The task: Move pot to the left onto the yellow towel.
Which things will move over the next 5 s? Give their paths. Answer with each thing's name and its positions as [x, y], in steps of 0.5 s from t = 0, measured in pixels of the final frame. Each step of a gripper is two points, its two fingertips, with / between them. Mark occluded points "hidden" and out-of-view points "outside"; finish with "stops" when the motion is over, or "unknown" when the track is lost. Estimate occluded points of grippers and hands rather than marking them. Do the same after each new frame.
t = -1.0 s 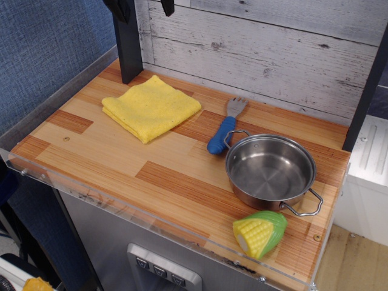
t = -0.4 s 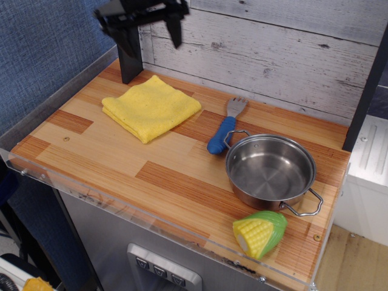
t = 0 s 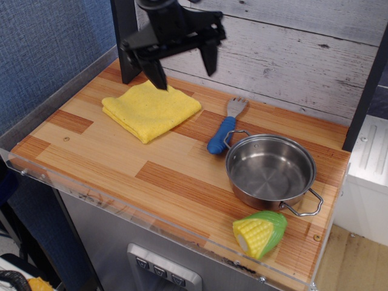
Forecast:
silver steel pot: [270, 172] [270, 172] [270, 172] [270, 174] [269, 175] [270, 176] [276, 180] [274, 170] [280, 133] [242, 75] [173, 46]
yellow and green toy corn: [259, 233] [259, 233] [259, 233] [259, 233] [259, 233] [259, 234] [259, 235] [252, 234] [249, 233] stops
black robot gripper: [164, 90]/[211, 75] [180, 129]/[231, 116] [181, 165]/[232, 155] [194, 193]/[244, 183] [212, 205]/[260, 196] [219, 200]/[252, 194] [227, 195]/[239, 193] [226, 177]/[236, 176] [232, 128]/[242, 129] [197, 70]/[205, 70] [132, 45]/[139, 44]

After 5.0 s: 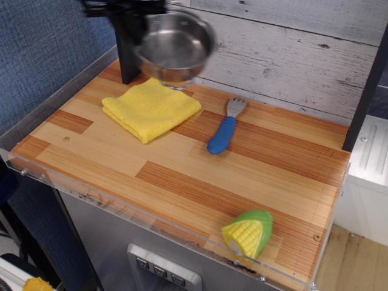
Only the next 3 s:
silver steel pot: [173, 46] [151, 57] [146, 81] [141, 96] [144, 99] [141, 100] [139, 101]
black robot gripper: [132, 45]/[139, 44] [110, 57]/[118, 57] [107, 81]/[115, 79] [103, 94]/[111, 94] [107, 99]/[115, 99] [96, 101]/[118, 98] [85, 102]/[121, 98]

